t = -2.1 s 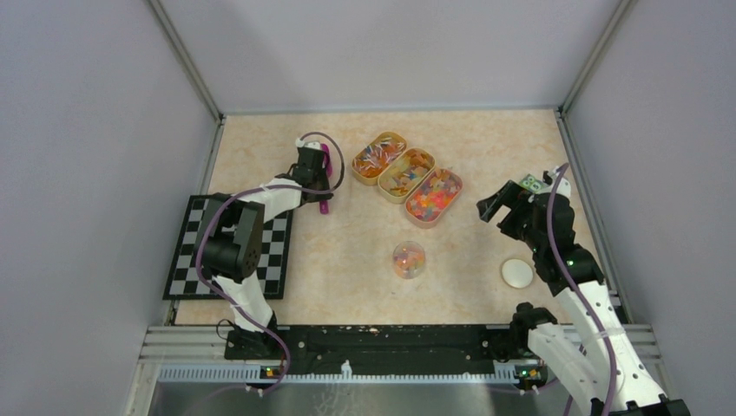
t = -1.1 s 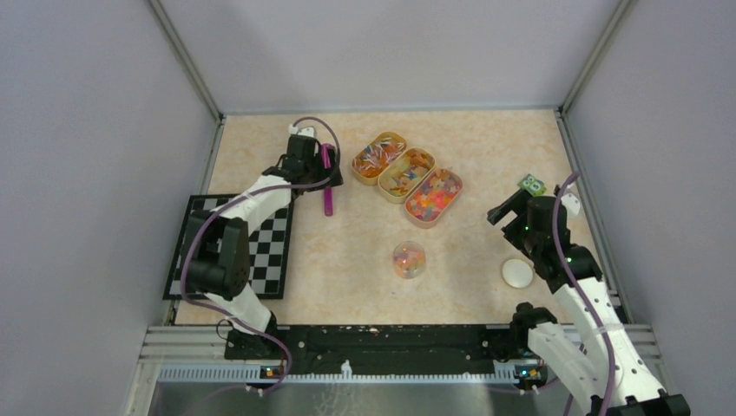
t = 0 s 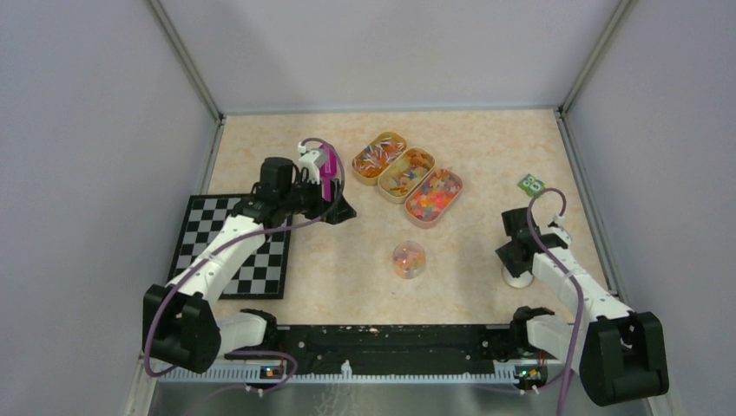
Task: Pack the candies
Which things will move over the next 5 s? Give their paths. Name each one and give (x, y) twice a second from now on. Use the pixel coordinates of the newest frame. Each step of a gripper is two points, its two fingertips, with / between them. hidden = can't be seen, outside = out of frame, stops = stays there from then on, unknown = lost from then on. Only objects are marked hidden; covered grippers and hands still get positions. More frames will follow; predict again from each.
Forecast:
gold jar lid: (517, 272) (517, 273) (505, 265) (467, 236) (438, 243) (415, 250) (411, 252) stops
robot's left gripper: (333, 207)/(355, 213) (331, 206)/(354, 211) (323, 203)/(348, 208) (328, 203)/(351, 208) (349, 215)/(363, 217) (378, 241)/(389, 243) (387, 257)/(398, 258) stops
robot's right gripper: (506, 258)/(511, 266) (505, 258)/(508, 263) (505, 253)/(505, 253) (457, 224)/(457, 224) (427, 238)/(427, 238) (417, 243)/(417, 243) (417, 246)/(417, 246) (425, 256)/(426, 257) stops

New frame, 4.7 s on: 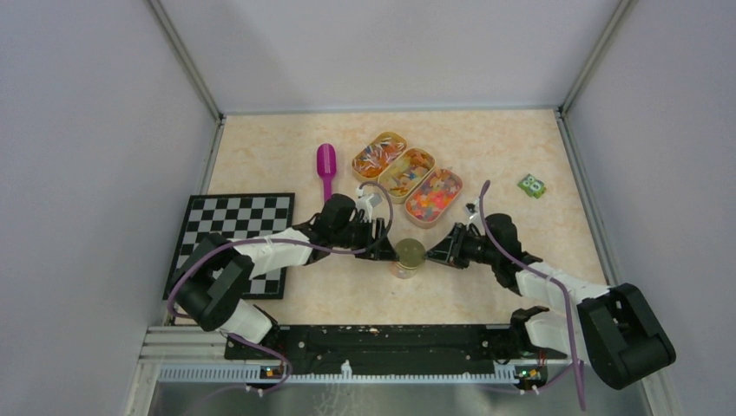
robot's right gripper: (424, 254)/(426, 255) (421, 256)/(423, 257) (421, 258)/(423, 259) (418, 256)/(420, 257) (419, 254)/(423, 255) (417, 250)/(420, 251) (418, 251)/(420, 252) (418, 250)/(420, 251) (418, 248)/(420, 248) (421, 237)/(426, 239) (419, 243)/(423, 244)

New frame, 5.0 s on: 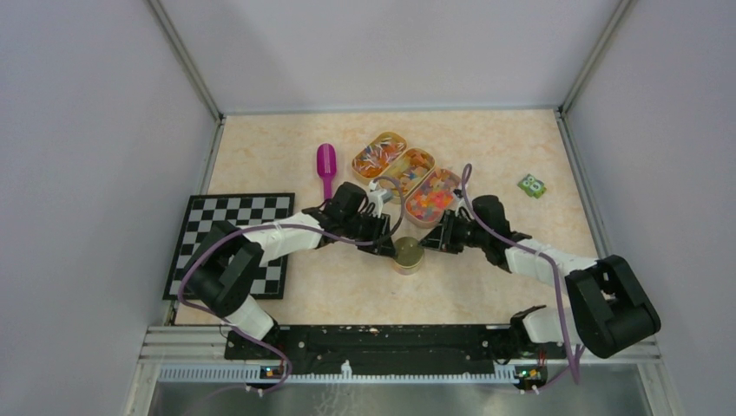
robot's left gripper: (390, 254)/(396, 256) (389, 255)/(398, 257) (387, 249)/(400, 252) (388, 247)/(400, 250) (391, 248)/(398, 249) (393, 248)/(399, 249) (392, 253)/(398, 254) (392, 256)/(398, 257) (392, 257)/(399, 258) (390, 256)/(400, 257) (388, 222)/(402, 226)
robot's right gripper: (420, 244)/(422, 245) (419, 245)/(420, 245) (420, 249)/(427, 251) (422, 236)/(425, 236) (415, 249)/(415, 249) (414, 249)/(414, 249) (417, 253)/(417, 253) (413, 251)/(413, 251) (413, 261)/(413, 261) (412, 257)/(412, 257) (422, 222)/(424, 222)

